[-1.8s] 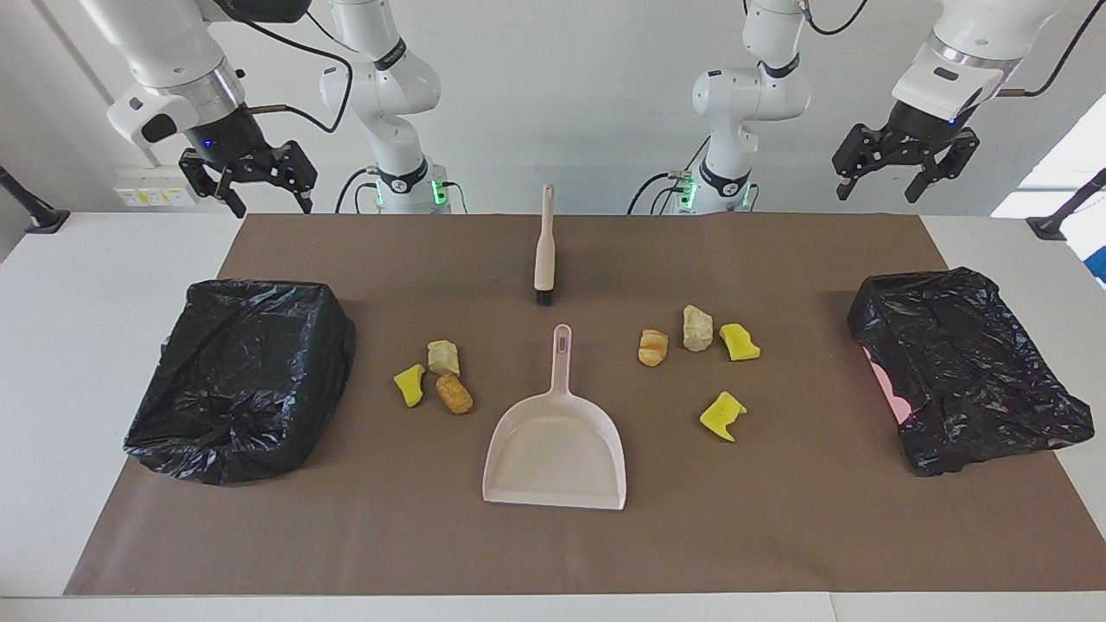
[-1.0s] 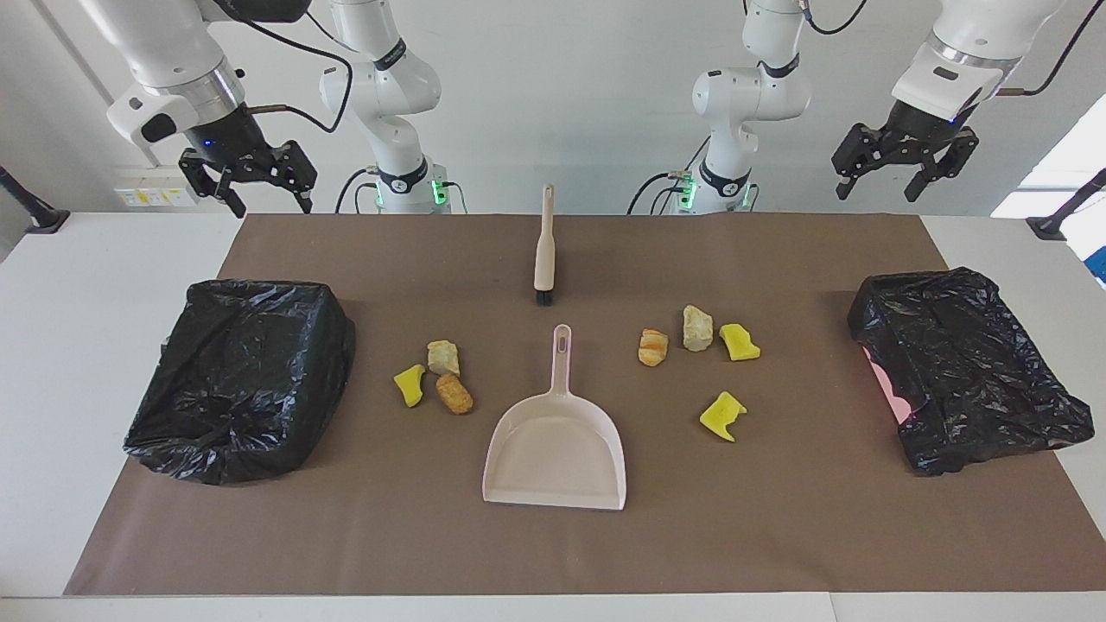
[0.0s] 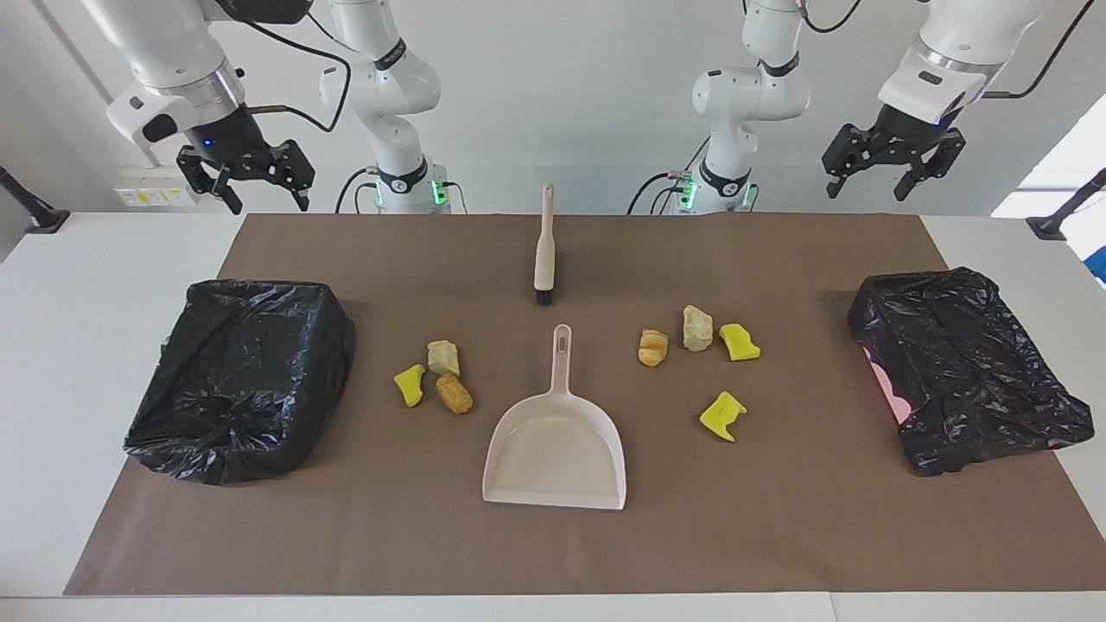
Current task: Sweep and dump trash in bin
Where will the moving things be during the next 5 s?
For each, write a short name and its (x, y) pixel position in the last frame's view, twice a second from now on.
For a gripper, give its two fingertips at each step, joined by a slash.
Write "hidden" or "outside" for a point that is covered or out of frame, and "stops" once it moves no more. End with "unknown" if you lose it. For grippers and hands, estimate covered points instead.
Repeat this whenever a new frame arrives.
beige hand brush: (544, 252) (544, 252) (544, 252) (544, 252) (544, 252) (544, 252) hidden hidden hidden (602, 249) (637, 259)
robot's left gripper: (836, 194)/(899, 196) (766, 185)/(826, 190) (650, 194)/(702, 197) (592, 197)/(639, 199) (550, 200)/(592, 203) (532, 207)/(571, 210) (528, 209)/(564, 212) (540, 213)/(553, 214) (557, 206)/(568, 206) (604, 204)/(615, 202) (662, 233)/(674, 228)
robot's right gripper: (242, 211)/(304, 208) (240, 211)/(302, 209) (241, 212)/(304, 210) (293, 249)/(352, 245) (399, 317)/(453, 316) (478, 343)/(530, 347) (522, 360)/(573, 360) (540, 360)/(589, 360) (547, 364)/(577, 363) (553, 364)/(569, 364) (545, 350)/(562, 350)

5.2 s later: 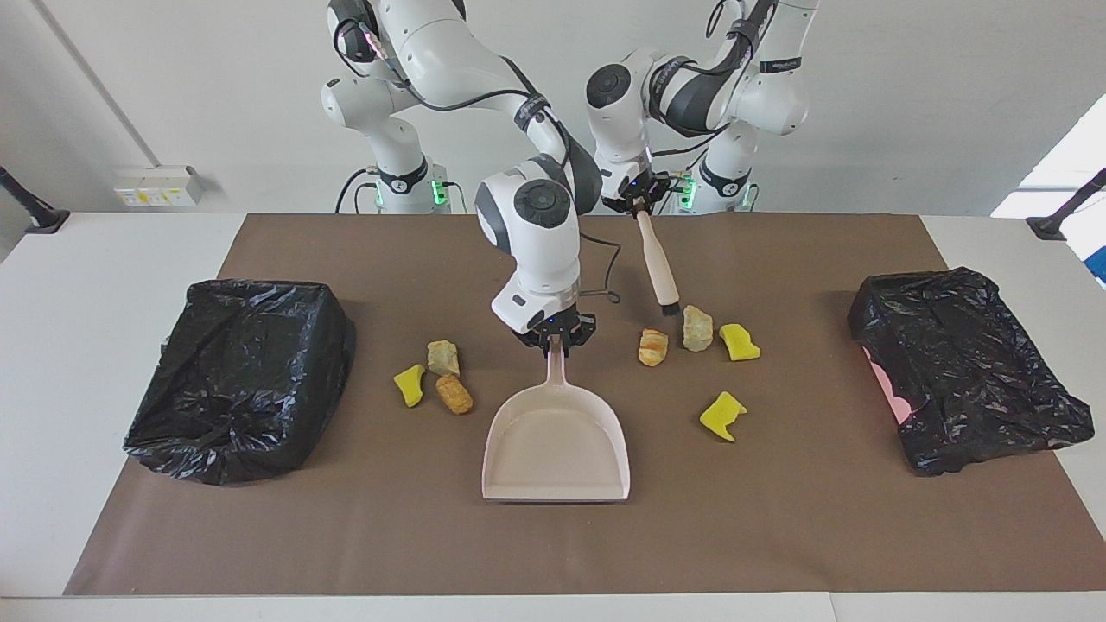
pale pink dustpan: (555, 435) (563, 400) (550, 339) (550, 318) (558, 320) (581, 327) stops
beige hand brush: (657, 264) (761, 299) (741, 308) (708, 314) (696, 316) (656, 318) (610, 305) (673, 339) (759, 389) (769, 399) (716, 369)
orange striped bread piece: (653, 347) (653, 347) (653, 347) (647, 348) (641, 351) (621, 357) (580, 359) stops
large beige chunk: (696, 328) (696, 328) (696, 328) (676, 324) (664, 323) (627, 321) (577, 307) stops
yellow sponge piece: (738, 342) (738, 342) (732, 342) (697, 342) (684, 344) (641, 345) (578, 329) (574, 331) stops
yellow sponge piece: (722, 415) (722, 415) (722, 415) (722, 415) (722, 415) (722, 415) (722, 415) (722, 415) (722, 415) (722, 415) (678, 383)
robot's left gripper: (692, 244)/(703, 239) (728, 257)/(739, 250) (707, 263)/(717, 258) (676, 266)/(687, 263) (667, 274)/(678, 272) (632, 267)/(644, 268) (607, 251)/(618, 254) (673, 283)/(685, 286) (761, 330)/(775, 335) (791, 347)/(804, 354) (746, 327)/(757, 334)
robot's right gripper: (539, 341)/(555, 339) (495, 304)/(510, 296) (470, 297)/(478, 284) (478, 292)/(483, 279) (501, 299)/(506, 287) stops

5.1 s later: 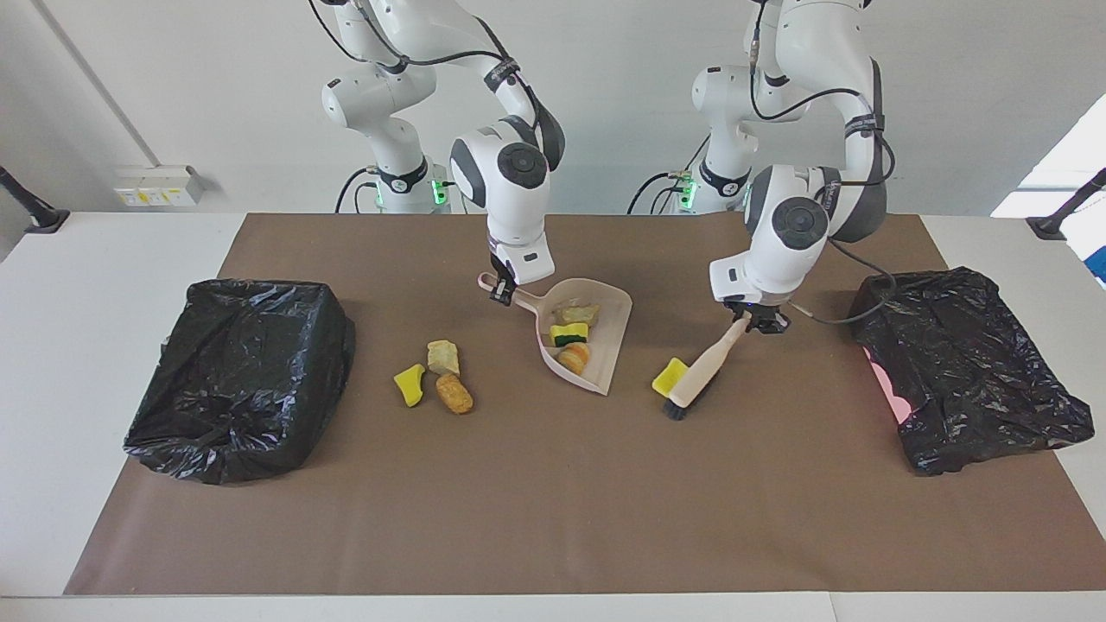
pale pink dustpan: (577, 328) (574, 333) (578, 332) (578, 328) (580, 330) (581, 341) (571, 350) (545, 353) (439, 353) (303, 345) (224, 336)
beige hand brush: (709, 365) (659, 341) (646, 334) (664, 342) (658, 330) (640, 301) (651, 293) (655, 293) (640, 292) (604, 263) (593, 256)
orange striped bread piece: (574, 358) (569, 361) (573, 360) (571, 357) (574, 359) (575, 367) (562, 376) (534, 380) (424, 384) (283, 377) (207, 369)
large beige chunk: (577, 314) (575, 318) (581, 316) (578, 313) (580, 310) (580, 311) (567, 321) (545, 327) (447, 329) (319, 322) (240, 315)
yellow sponge piece: (569, 333) (565, 339) (569, 336) (568, 333) (569, 330) (569, 333) (560, 345) (533, 350) (427, 351) (291, 341) (210, 334)
yellow sponge piece: (672, 378) (628, 353) (615, 349) (630, 358) (626, 348) (604, 326) (599, 331) (579, 337) (485, 342) (354, 333) (281, 326)
robot's left gripper: (736, 322)/(746, 329) (663, 287)/(674, 294) (671, 291)/(682, 295) (678, 294)/(690, 297) (647, 271)/(658, 275) (655, 244)/(666, 247) (663, 237)/(675, 239) (665, 238)/(677, 240) (633, 244)/(645, 243) (589, 218)/(600, 218) (579, 212)/(590, 212)
robot's right gripper: (506, 304)/(511, 292) (505, 306)/(511, 294) (509, 300)/(515, 288) (506, 297)/(512, 285) (517, 309)/(523, 298) (517, 311)/(523, 299) (495, 323)/(501, 311) (479, 325)/(485, 313) (368, 319)/(378, 305) (222, 305)/(235, 291) (104, 305)/(117, 291)

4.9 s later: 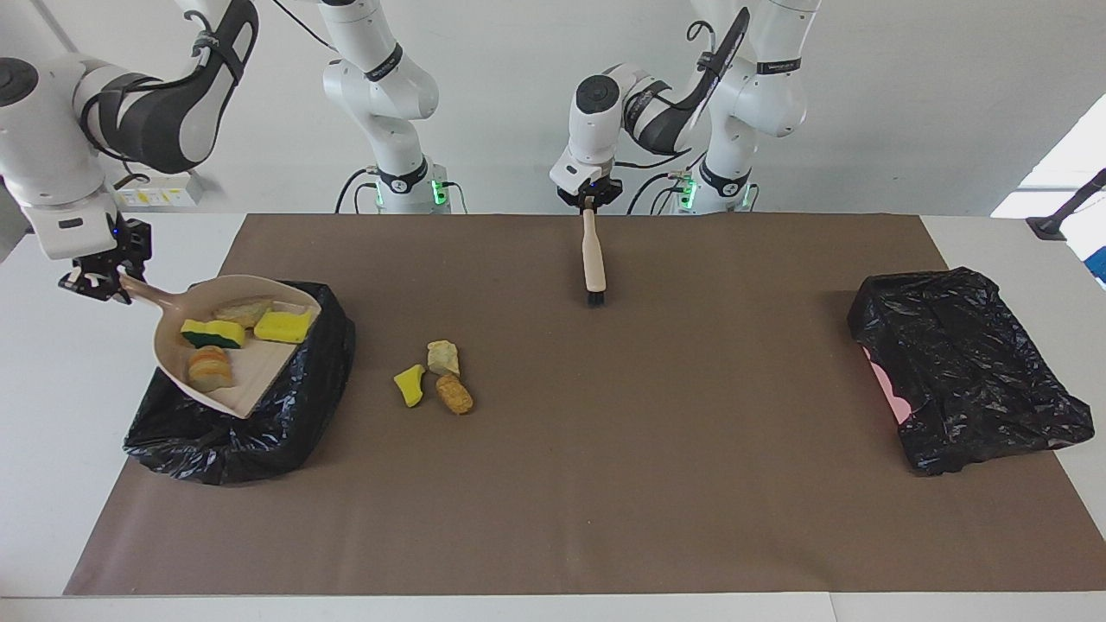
pale pink dustpan: (226, 335) (209, 340) (196, 334) (185, 328) (151, 304) (183, 278) (286, 310) (412, 351) (517, 385) (562, 406) (581, 423)
orange striped bread piece: (209, 368) (197, 371) (268, 363) (262, 367) stops
yellow sponge piece: (213, 333) (196, 339) (216, 337) (222, 331) (233, 360) stops
robot's left gripper: (579, 212)/(590, 212) (580, 213)/(592, 213) (573, 222)/(612, 221) (590, 275)/(636, 275) (717, 298)/(776, 302) (821, 238)/(888, 242) (833, 196)/(899, 200) (854, 192)/(918, 196) stops
robot's right gripper: (115, 303)/(129, 288) (89, 317)/(98, 302) (88, 325)/(92, 309) (55, 308)/(58, 291) (23, 290)/(26, 273) (55, 234)/(64, 218) (172, 260)/(186, 247) (340, 281)/(357, 272) (490, 304)/(506, 299) (557, 344)/(574, 343) (581, 354)/(597, 353)

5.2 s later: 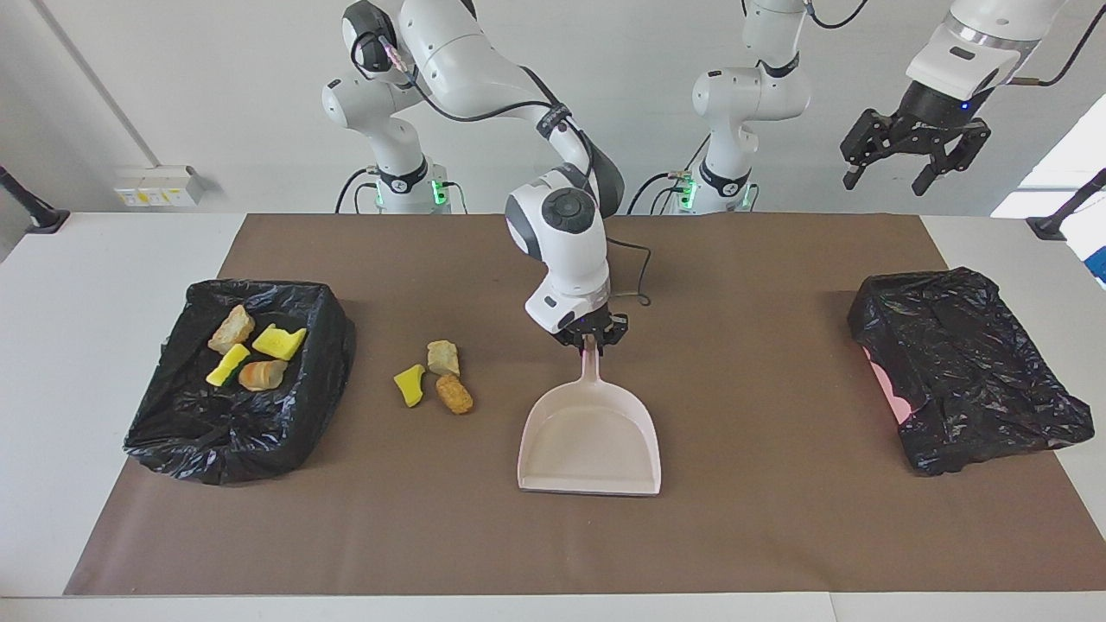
beige hand brush: hidden hidden (591, 251) (591, 251) (591, 251) (591, 251) (591, 251) (580, 253) (547, 259) (486, 287) (428, 321)
robot's left gripper: (852, 185)/(917, 190) (852, 185)/(917, 190) (852, 185)/(917, 190) (852, 185)/(917, 190) (843, 184)/(908, 190) (742, 199)/(804, 213) (635, 266)/(688, 281) (581, 320)/(629, 331) (582, 346)/(630, 353) (591, 355)/(620, 359) (604, 357)/(620, 361)
robot's right gripper: (591, 355)/(607, 354) (585, 344)/(621, 343) (559, 259)/(608, 256) (547, 208)/(591, 205) (565, 203)/(605, 200) (568, 214)/(607, 212) (579, 220)/(599, 219) (582, 222)/(593, 221) (548, 220)/(559, 220) (490, 242)/(502, 242) (408, 280)/(421, 279)

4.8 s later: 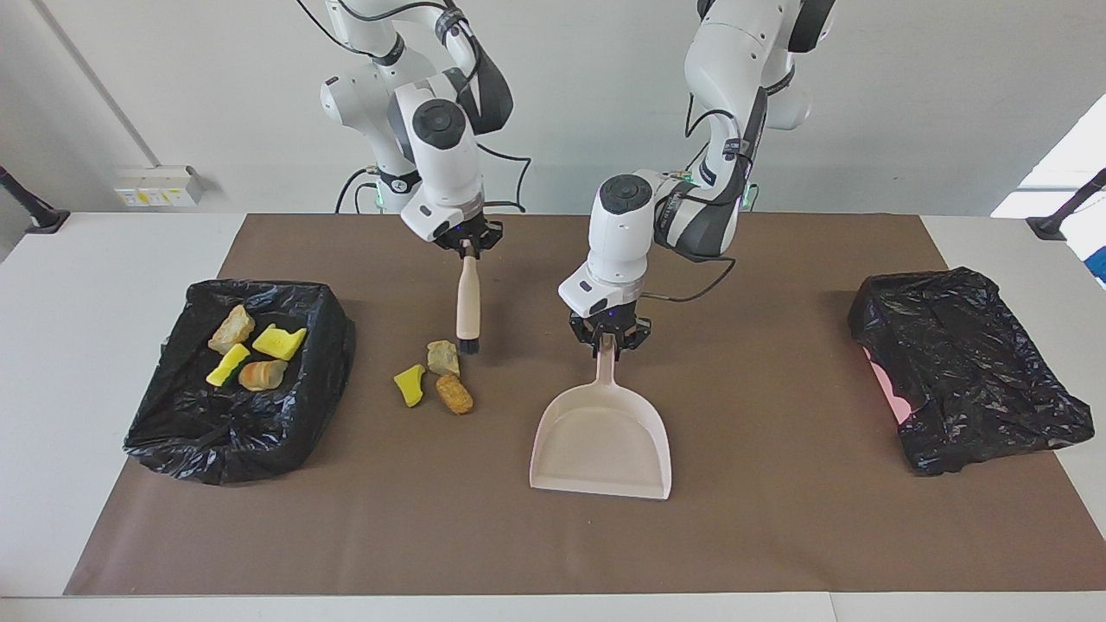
pale pink dustpan: (601, 434) (605, 427) (600, 413) (572, 378) (563, 370) stops
beige hand brush: (468, 299) (381, 347) (373, 361) (374, 361) (374, 361) (392, 360) (460, 348) (504, 337) (492, 341) (460, 371) (482, 392)
yellow sponge piece: (410, 384) (410, 384) (410, 384) (410, 384) (411, 384) (416, 384) (483, 373) (527, 365) (545, 364) (553, 367) (553, 370)
small beige chunk: (442, 358) (442, 358) (442, 358) (442, 358) (442, 358) (442, 358) (485, 345) (523, 334) (542, 334) stops
brown nugget: (454, 394) (454, 394) (454, 394) (454, 394) (454, 394) (454, 394) (487, 399) (501, 401) (501, 401) (501, 401) (512, 396)
robot's left gripper: (597, 357)/(613, 360) (634, 347)/(650, 354) (648, 341)/(658, 352) (640, 335)/(646, 348) (630, 330)/(635, 343) stops
robot's right gripper: (440, 266)/(453, 266) (368, 301)/(382, 300) (359, 317)/(373, 314) (355, 317)/(368, 314) (357, 316)/(370, 313) (386, 315)/(399, 313) (467, 304)/(479, 303) (513, 291)/(525, 290) (482, 296)/(495, 294) (422, 354)/(435, 351) (491, 335)/(503, 331)

